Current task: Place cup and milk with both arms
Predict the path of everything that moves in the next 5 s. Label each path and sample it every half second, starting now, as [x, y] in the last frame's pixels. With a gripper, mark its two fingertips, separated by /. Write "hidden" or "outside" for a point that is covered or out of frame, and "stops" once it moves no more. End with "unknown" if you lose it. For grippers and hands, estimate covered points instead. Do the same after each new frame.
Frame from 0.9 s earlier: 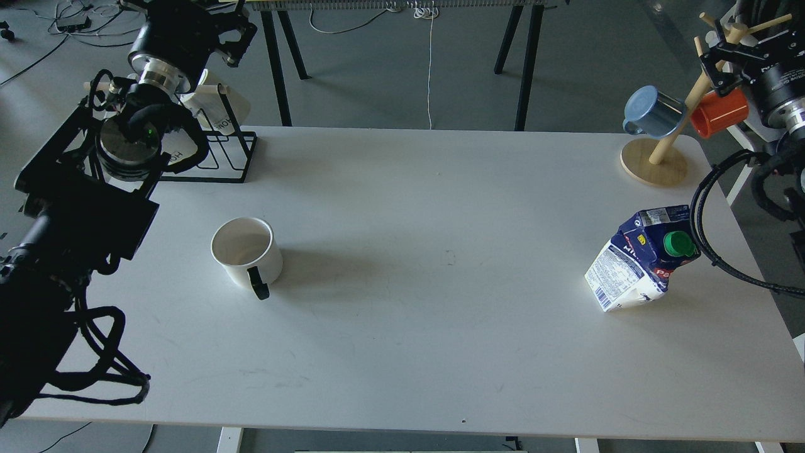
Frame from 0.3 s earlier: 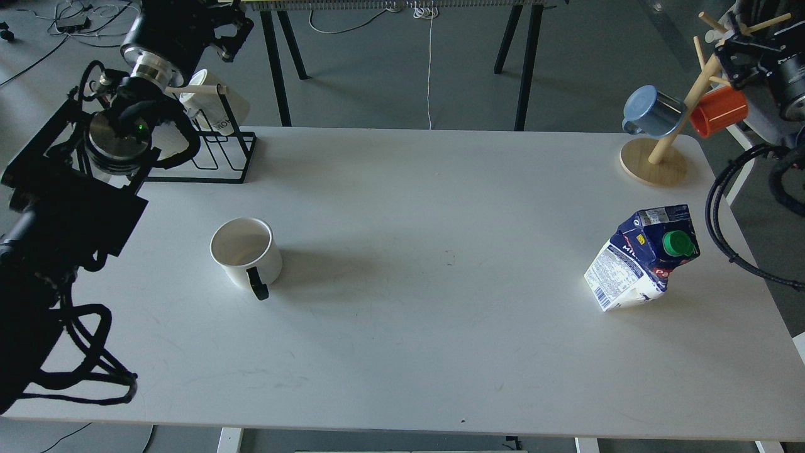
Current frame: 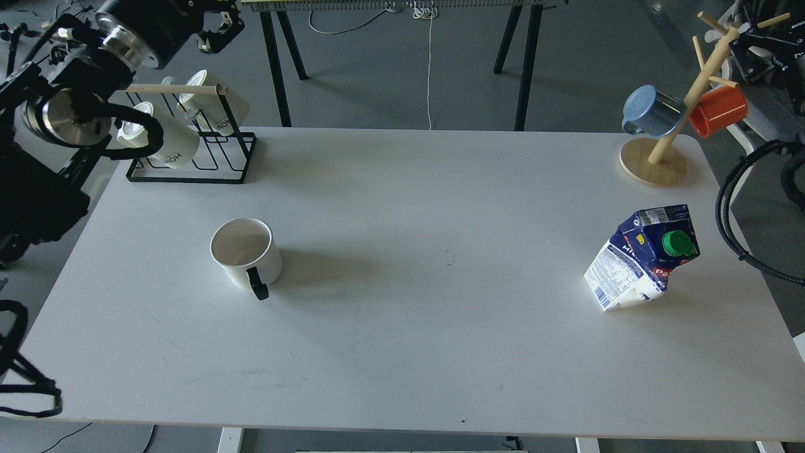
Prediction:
white mug with black handle: [247, 255] [247, 255] [247, 255] [247, 255] [247, 255] [251, 258] [350, 237] [403, 258] [453, 278] stops
robot's left gripper: outside/[252, 0] [266, 44]/[250, 89] [278, 153]/[234, 144] [239, 245]/[196, 229] [245, 241]/[217, 232] [230, 239]/[227, 239] [311, 213]/[310, 212] [449, 254]/[447, 252] [444, 260]/[417, 237] [414, 49]/[392, 84] outside
robot's right gripper: outside/[741, 12] outside/[727, 13] outside/[726, 10] outside outside outside outside outside outside outside outside/[782, 165]

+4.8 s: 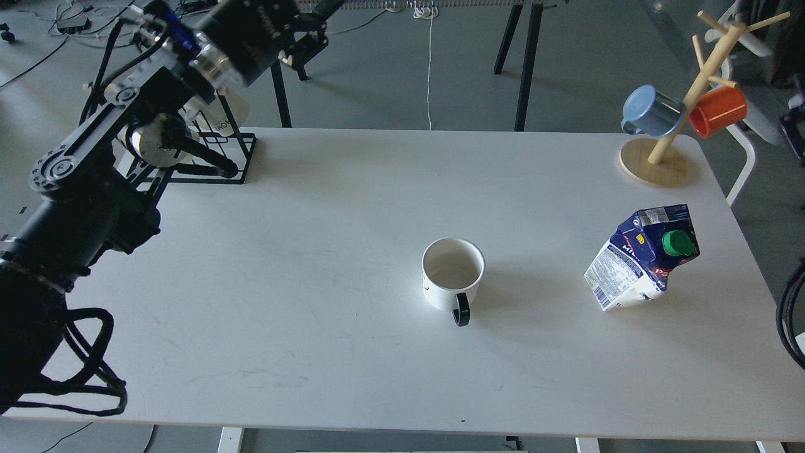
blue and white milk carton with green cap: [640, 258] [640, 258] [640, 258] [640, 258] [635, 258] [594, 257] [532, 256] [519, 258] stops
robot's left gripper: outside/[335, 12] outside/[253, 15] outside/[252, 18] outside/[249, 15] outside/[249, 20] outside/[238, 7] outside/[240, 14] outside/[240, 14] outside/[241, 14] outside/[247, 23] outside/[242, 30]
robot's right gripper: outside/[794, 94] [799, 291]/[727, 302] [712, 313]/[651, 324] [681, 266]/[627, 277] [644, 262]/[635, 263] [579, 264]/[571, 266] [529, 259]/[516, 263] [534, 261]/[497, 272] [562, 285]/[508, 301] [692, 247]/[627, 274] outside/[742, 40]

